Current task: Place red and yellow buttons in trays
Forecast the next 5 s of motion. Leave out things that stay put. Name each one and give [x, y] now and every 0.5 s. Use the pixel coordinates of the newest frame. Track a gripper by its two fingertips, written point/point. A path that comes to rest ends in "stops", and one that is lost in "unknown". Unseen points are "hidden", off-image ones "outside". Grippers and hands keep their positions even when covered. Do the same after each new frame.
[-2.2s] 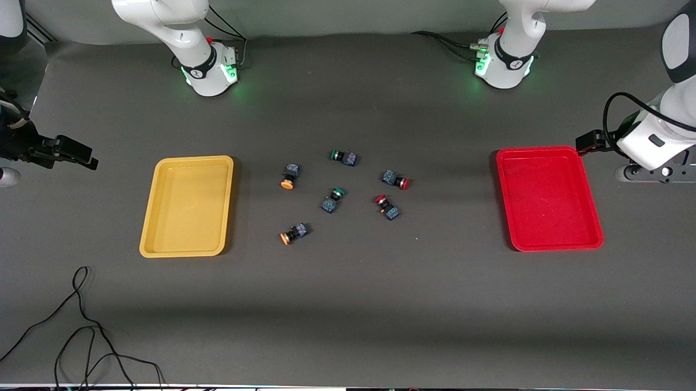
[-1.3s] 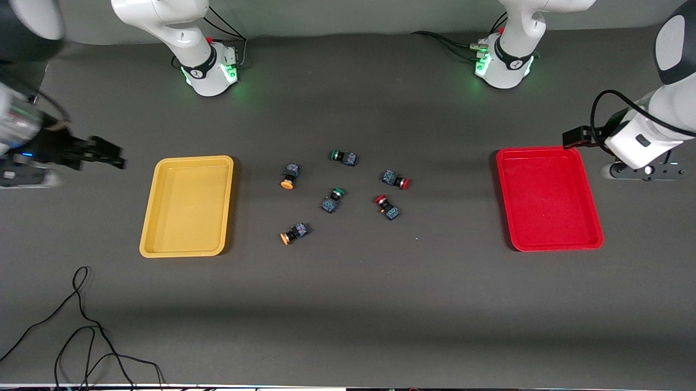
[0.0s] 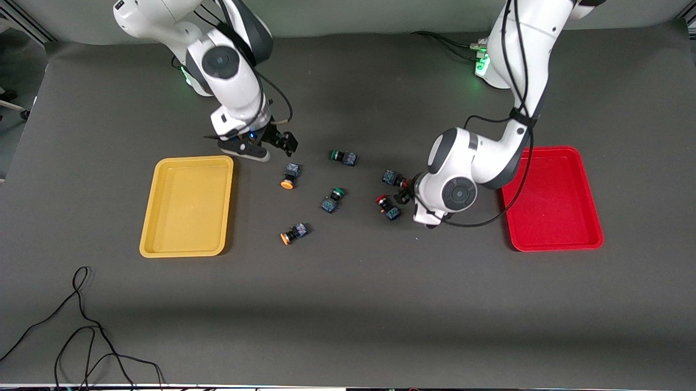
yellow push button: [290, 176] [290, 176] [291, 177] [283, 177] [225, 185] [163, 200] [165, 207] hidden hidden [170, 209] [170, 209]
red push button: [396, 179] [396, 179] [396, 179] [393, 177] [391, 176] [391, 176] [391, 176] [406, 174] [426, 172] [502, 162] [519, 164]
robot's left gripper: [399, 192]/[423, 176] [387, 203]/[407, 184] [387, 198]/[405, 182] [389, 189]/[401, 179] [401, 178]/[402, 177] [412, 180]/[418, 175] [390, 189]/[408, 169] [381, 182]/[392, 169] [410, 175]/[422, 166] [492, 167]/[508, 161] [514, 168]/[528, 165]
robot's right gripper: [261, 148]/[289, 155] [271, 171]/[297, 178] [278, 178]/[296, 183] [281, 179]/[290, 181] [226, 189]/[237, 190] [156, 207]/[166, 205] [164, 216]/[177, 214] [153, 222]/[180, 215] [183, 219]/[212, 219] [260, 213]/[283, 229] [288, 228]/[307, 247]

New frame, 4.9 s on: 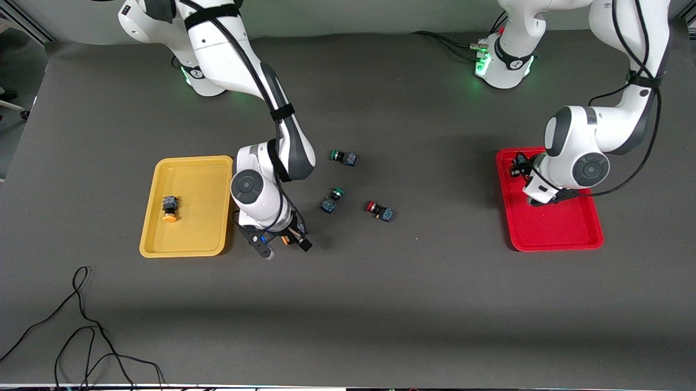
yellow push button: [295, 234] [299, 237] [305, 234] [252, 218] [198, 214] [202, 216] stops
red push button: [381, 211] [381, 211] [381, 211] [381, 211] [381, 211] [380, 211] [411, 206] [467, 197] [543, 190] stops
robot's left gripper: [514, 168]/[529, 164] [506, 172]/[530, 166] [483, 187]/[512, 177] [419, 212]/[443, 193] [382, 224]/[399, 202] [374, 229]/[390, 207] [380, 220]/[388, 211] [469, 204]/[481, 197] [542, 196]/[556, 195] [542, 190]/[558, 189] [564, 183]/[600, 179]
robot's right gripper: [287, 227]/[306, 246] [293, 233]/[308, 249] [300, 233]/[309, 241] [248, 219]/[260, 223] [192, 219]/[205, 217] [195, 220]/[210, 217] [175, 223]/[203, 219] [151, 218]/[182, 215] [138, 206]/[172, 206] [101, 197]/[137, 198] [90, 205]/[128, 205]

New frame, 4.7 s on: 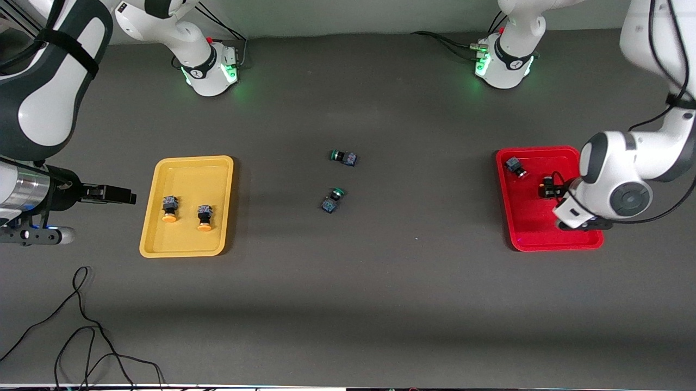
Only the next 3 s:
robot's left gripper: [545, 190]/[572, 188] [577, 172]/[617, 167] [598, 140]/[643, 137] [586, 132]/[633, 132] [600, 134]/[646, 132] [597, 133]/[644, 132] [606, 128]/[654, 126]
robot's right gripper: [96, 198]/[133, 199] [97, 205]/[135, 205] [113, 211]/[149, 210] [110, 199]/[145, 196] [65, 170]/[103, 168] [59, 165]/[98, 163] [58, 162]/[97, 161]

